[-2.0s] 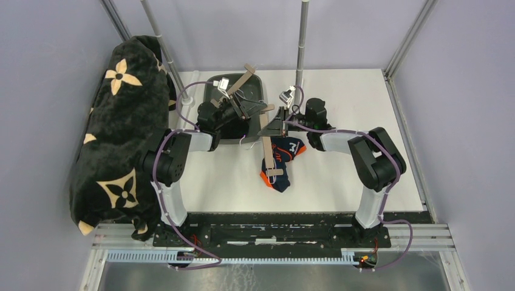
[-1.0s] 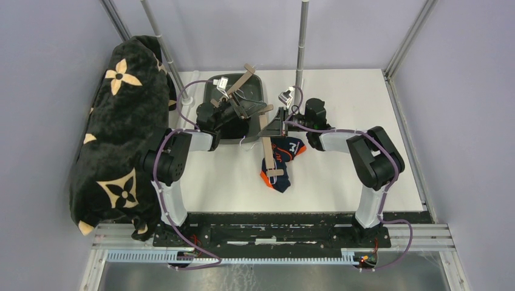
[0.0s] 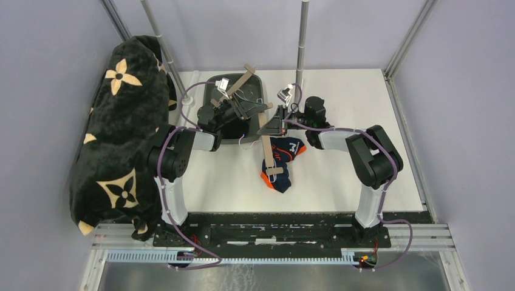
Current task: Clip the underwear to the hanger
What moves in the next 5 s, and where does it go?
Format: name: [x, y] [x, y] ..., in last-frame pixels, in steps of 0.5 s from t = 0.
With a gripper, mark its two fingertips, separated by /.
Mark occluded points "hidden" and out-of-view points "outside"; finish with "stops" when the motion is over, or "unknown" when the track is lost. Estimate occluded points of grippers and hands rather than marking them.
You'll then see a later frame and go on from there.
wooden clip hanger: [266, 141] [266, 140] [266, 140] [267, 139] [267, 139] [267, 139] [267, 139] [266, 141] [256, 157] [255, 179] [255, 190]
navy underwear with orange trim: [280, 161] [280, 161] [280, 161] [280, 161] [280, 161] [280, 161] [280, 161] [280, 161] [280, 164] [279, 179] [279, 186]
robot's left gripper: [266, 105]/[267, 105] [266, 108]/[266, 108] [266, 108]/[266, 108] [266, 108]/[266, 107] [266, 107]/[266, 107] [266, 106]/[266, 106] [265, 104]/[265, 104] [264, 107]/[264, 107] [253, 126]/[253, 126] [255, 153]/[255, 153] [255, 158]/[255, 158]
robot's right gripper: [257, 134]/[258, 134] [258, 134]/[258, 134] [258, 133]/[258, 133] [259, 132]/[259, 132] [259, 132]/[259, 132] [259, 133]/[259, 133] [259, 132]/[260, 132] [267, 131]/[270, 133] [282, 136]/[292, 138] [277, 144]/[290, 144] [270, 161]/[284, 159]

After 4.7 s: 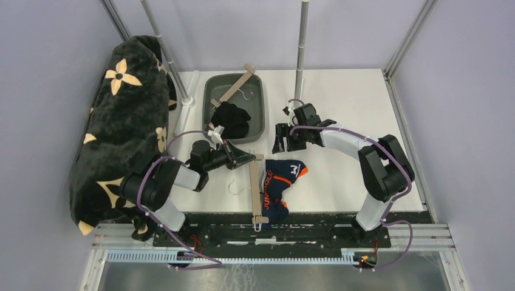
wooden clip hanger: [255, 190] [256, 190] [257, 185] [260, 174] [262, 173] [265, 172] [267, 171] stops
navy underwear with orange trim: [279, 187] [278, 185] [278, 181] [278, 172] [279, 171] [281, 170] [282, 169] stops
robot's left gripper: [255, 157]/[255, 157] [255, 158]/[255, 158] [255, 155]/[255, 155] [258, 140]/[258, 140] [261, 140]/[261, 140] [266, 139]/[266, 139] [268, 138]/[268, 138] [270, 137]/[270, 137] stops
robot's right gripper: [273, 151]/[287, 150] [270, 164]/[278, 162] [276, 148]/[276, 148] [279, 135]/[279, 135] [281, 132]/[281, 132] stops

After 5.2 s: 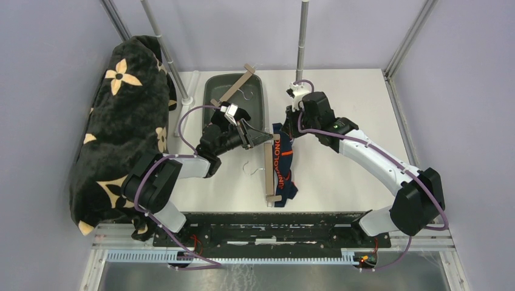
wooden clip hanger: [269, 167] [272, 166] [276, 161] [279, 157] [279, 155] [280, 153] [282, 144] [282, 131] [283, 118] stops
navy underwear with orange trim: [284, 166] [287, 164] [287, 160] [287, 156] [288, 155] [289, 153] [293, 146] [293, 135] [294, 124] stops
robot's left gripper: [270, 136]/[273, 136] [273, 134]/[275, 134] [276, 126]/[278, 125] [277, 124]/[279, 123] [278, 124]/[279, 123] [278, 120]/[281, 119] [264, 105]/[266, 104] [258, 123]/[261, 122] [266, 130]/[268, 130] [274, 129]/[276, 130] [280, 129]/[280, 129]
robot's right gripper: [282, 128]/[282, 128] [281, 125]/[291, 122] [277, 141]/[289, 137] [272, 145]/[282, 140] [271, 143]/[278, 141] [273, 141]/[277, 139] [281, 131]/[283, 130] [289, 116]/[290, 116] [287, 102]/[287, 102] stops

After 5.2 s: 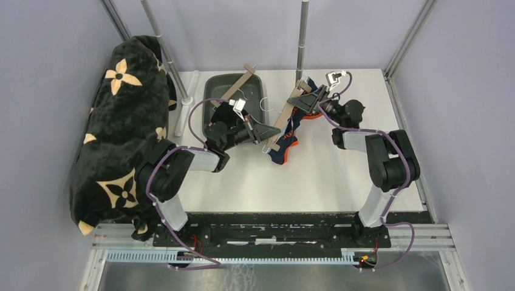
wooden clip hanger: [285, 116] [270, 85] [260, 53] [266, 26] [267, 26] [265, 15] [268, 16] [271, 17] [273, 20] stops
navy underwear with orange trim: [294, 123] [276, 102] [263, 77] [269, 47] [270, 44] [270, 34] [272, 36] [273, 38] [266, 62] [271, 48] [270, 52]
robot's left gripper: [280, 129]/[280, 129] [259, 120]/[259, 120] [258, 63]/[258, 63] [264, 41]/[264, 41] [266, 41]/[266, 41] [266, 24]/[266, 24] [273, 25]/[273, 25] [267, 23]/[280, 24] [249, 15]/[267, 17] [222, 68]/[238, 68] [228, 114]/[243, 111]
robot's right gripper: [288, 100]/[288, 101] [306, 99]/[317, 100] [315, 115]/[332, 118] [315, 118]/[332, 120] [314, 118]/[330, 120] [313, 119]/[329, 120] [313, 119]/[329, 121] [312, 119]/[328, 120] [314, 117]/[330, 119] [282, 133]/[300, 130] [276, 139]/[296, 134]

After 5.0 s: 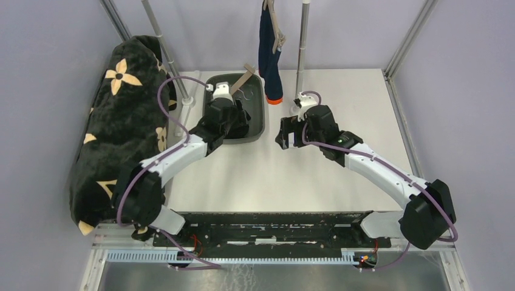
black underwear with beige waistband: [231, 121] [233, 121] [235, 118] [241, 99] [271, 111] [308, 133] [341, 140] [348, 140] [345, 149] [333, 165] [328, 172]
robot's left gripper: [228, 115]/[244, 113] [232, 119]/[246, 117] [238, 110]/[238, 110] [231, 80]/[231, 80] [250, 93]/[250, 93] [307, 121]/[307, 121] [346, 125]/[346, 125] [356, 122]/[356, 122] [304, 146]/[316, 147] [284, 125]/[297, 125] [271, 127]/[285, 126]
robot's right gripper: [277, 139]/[296, 133] [279, 135]/[300, 130] [282, 135]/[303, 130] [288, 132]/[310, 127] [299, 130]/[322, 125] [337, 126]/[364, 129] [365, 130]/[394, 137] [366, 131]/[396, 138] [355, 130]/[385, 135] [331, 147]/[356, 150] [327, 153]/[349, 159]

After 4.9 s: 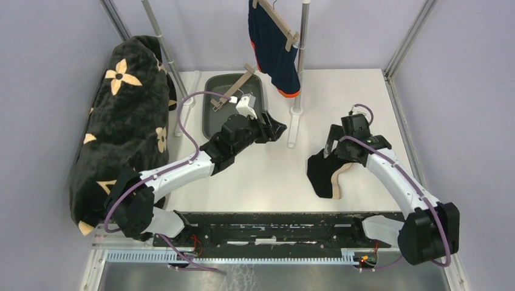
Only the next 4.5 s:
black underwear with beige waistband: [327, 173] [328, 170] [335, 147] [333, 123] [334, 121] [334, 121] [335, 121] [345, 124] [356, 127] [366, 129]
robot's right gripper: [328, 150]/[350, 156] [331, 154]/[339, 156] [347, 114]/[347, 114] [335, 99]/[355, 107] [342, 106]/[360, 115] [343, 91]/[358, 102] [343, 104]/[343, 104] [353, 81]/[353, 81] [355, 93]/[355, 93] [379, 104]/[379, 104]

